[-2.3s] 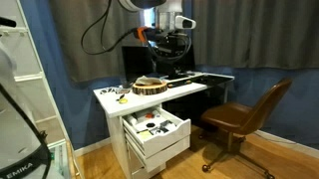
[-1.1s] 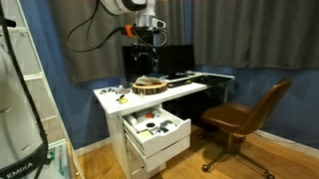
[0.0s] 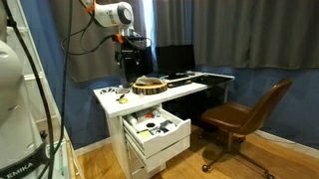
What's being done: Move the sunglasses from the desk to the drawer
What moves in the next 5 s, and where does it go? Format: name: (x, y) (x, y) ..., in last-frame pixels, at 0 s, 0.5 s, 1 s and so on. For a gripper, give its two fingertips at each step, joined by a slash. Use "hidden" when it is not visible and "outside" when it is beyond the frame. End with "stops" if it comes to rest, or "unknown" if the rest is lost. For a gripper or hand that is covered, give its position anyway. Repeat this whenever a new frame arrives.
gripper: (137, 68)/(123, 69) (130, 71)/(117, 71) (123, 77)/(110, 78) (123, 86)/(112, 85) (123, 85)/(112, 85) (123, 88)/(112, 87) (123, 92)/(113, 91) (124, 94)/(114, 94) (124, 96)/(117, 96) (122, 96)/(120, 96) (122, 90)/(120, 90)

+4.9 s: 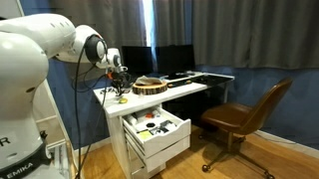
dark sunglasses: (120, 93) (122, 91) (125, 91) (127, 92) (127, 92) (128, 93) (132, 97) (138, 104) (143, 108) (142, 113) (141, 118)
gripper: (121, 92)/(120, 92) (124, 88)/(123, 88) (127, 89)/(126, 89) (128, 90)/(127, 90) (127, 91)/(126, 91) (127, 91)/(126, 91) (135, 93)/(134, 93) (138, 102)/(137, 102) (144, 107)/(142, 107) (144, 108)/(142, 107) (142, 113)/(140, 113)

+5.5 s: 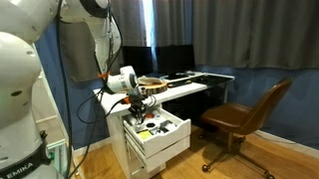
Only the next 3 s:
dark sunglasses: (140, 122) (143, 127) stops
gripper: (142, 118)/(140, 118) (144, 122)/(142, 122) (144, 123)/(141, 124) (149, 116)/(140, 118) (152, 108)/(140, 111) (141, 96)/(129, 100) (128, 87)/(117, 91)

